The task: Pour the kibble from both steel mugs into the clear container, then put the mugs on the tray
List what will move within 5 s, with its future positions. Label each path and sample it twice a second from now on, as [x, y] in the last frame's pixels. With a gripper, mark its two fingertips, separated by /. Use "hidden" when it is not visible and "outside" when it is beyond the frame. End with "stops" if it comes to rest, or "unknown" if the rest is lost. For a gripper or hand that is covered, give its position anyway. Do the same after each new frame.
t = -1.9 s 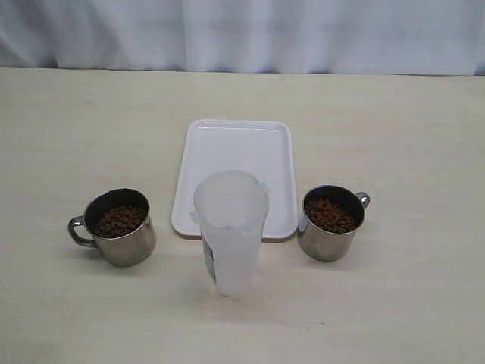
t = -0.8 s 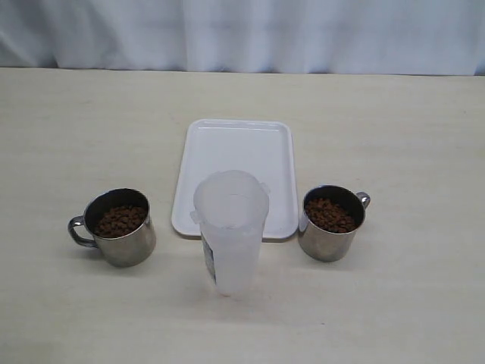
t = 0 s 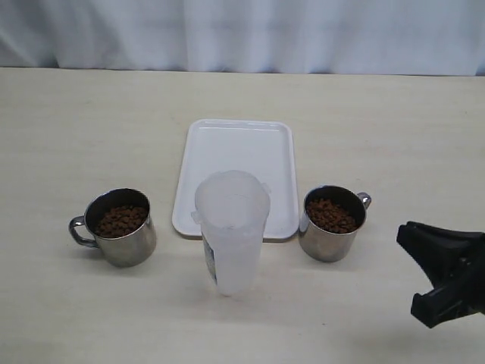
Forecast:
steel mug: [331, 222] [331, 222] [331, 221] [330, 220] [325, 221] [323, 220] [324, 218] [325, 216] [352, 210] [391, 168] [408, 172]
robot's right gripper: [393, 230]/[396, 229] [330, 279]/[345, 262] [323, 246]/[353, 221] [322, 237]/[350, 209] [308, 243]/[329, 208] [301, 236]/[321, 200] [298, 229]/[316, 194] [298, 229]/[313, 197] [319, 222]/[340, 186] [348, 169]/[383, 136] [368, 171]/[407, 144]

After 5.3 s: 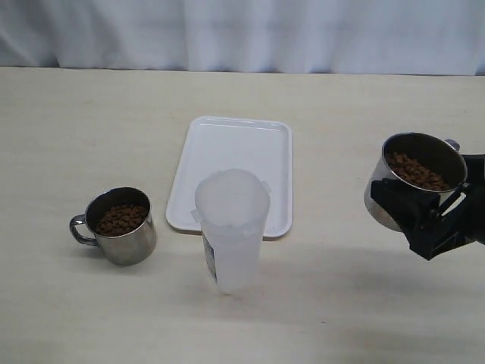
steel mug: [415, 182] [407, 189] [382, 172] [345, 120] [306, 112] [282, 109] [271, 115] [265, 125] [261, 134] [258, 133] [253, 133]
robot's right gripper: [371, 183]/[410, 158] [360, 201]/[397, 173] [339, 178]/[378, 143] [310, 129]/[348, 85] [276, 131]/[304, 83] [257, 140]/[269, 86] [255, 138]/[254, 82] [256, 146]/[252, 91] [247, 157]/[234, 104] [249, 156]/[232, 105] [245, 157]/[223, 111]

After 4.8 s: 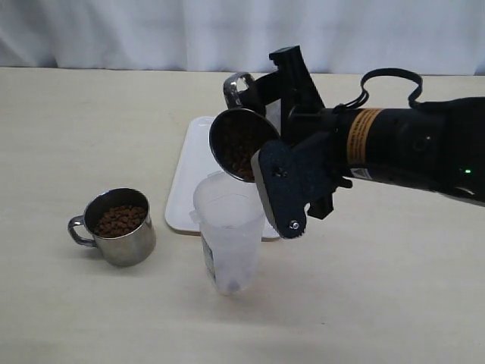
steel mug: [254, 131] [252, 135] [254, 124] [242, 131] [242, 131] [239, 124] [235, 122] [230, 119] [226, 115] [223, 115] [223, 120]
robot's right gripper: [244, 155]/[225, 106] [245, 157]/[222, 111] [247, 146]/[223, 100] [237, 152]/[209, 108] [239, 150]/[209, 107] [239, 141]/[205, 103] [235, 138]/[198, 104] [230, 135]/[191, 105] [227, 131]/[185, 107] [225, 128]/[182, 109] [223, 136]/[178, 117]

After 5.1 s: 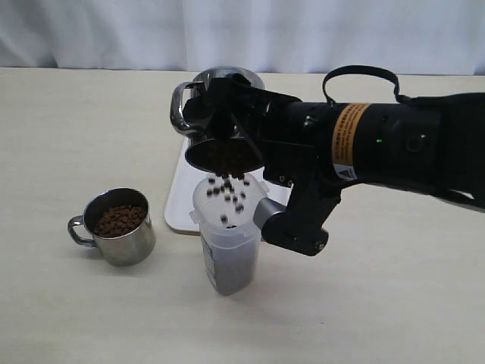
steel mug: [223, 121] [224, 121] [225, 121] [222, 118] [218, 115] [213, 121] [218, 126] [239, 82] [342, 42] [346, 119] [331, 150]
robot's right gripper: [225, 136]/[180, 117] [228, 135]/[182, 121] [229, 134]/[182, 123] [230, 133]/[181, 124] [223, 125]/[172, 123] [218, 139]/[169, 140] [222, 134]/[173, 133] [213, 85]/[186, 32] [311, 60]/[356, 28] [324, 129]/[354, 110] [306, 155]/[329, 135]

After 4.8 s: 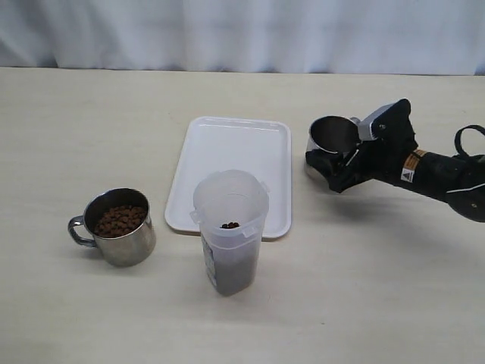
steel mug: [332, 148] [329, 152] [322, 153] [318, 152] stops
robot's right gripper: [308, 153]/[332, 133] [307, 159]/[330, 139] [304, 151]/[331, 127] [398, 123]/[418, 120] outside outside outside outside outside outside outside

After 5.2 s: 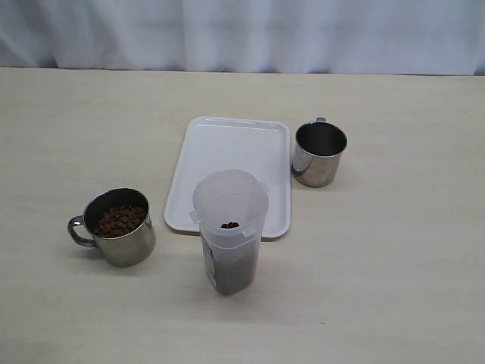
robot's left gripper: outside outside outside outside outside outside outside outside [62, 264]/[62, 264] [92, 266]/[117, 288] [95, 236]/[135, 264]

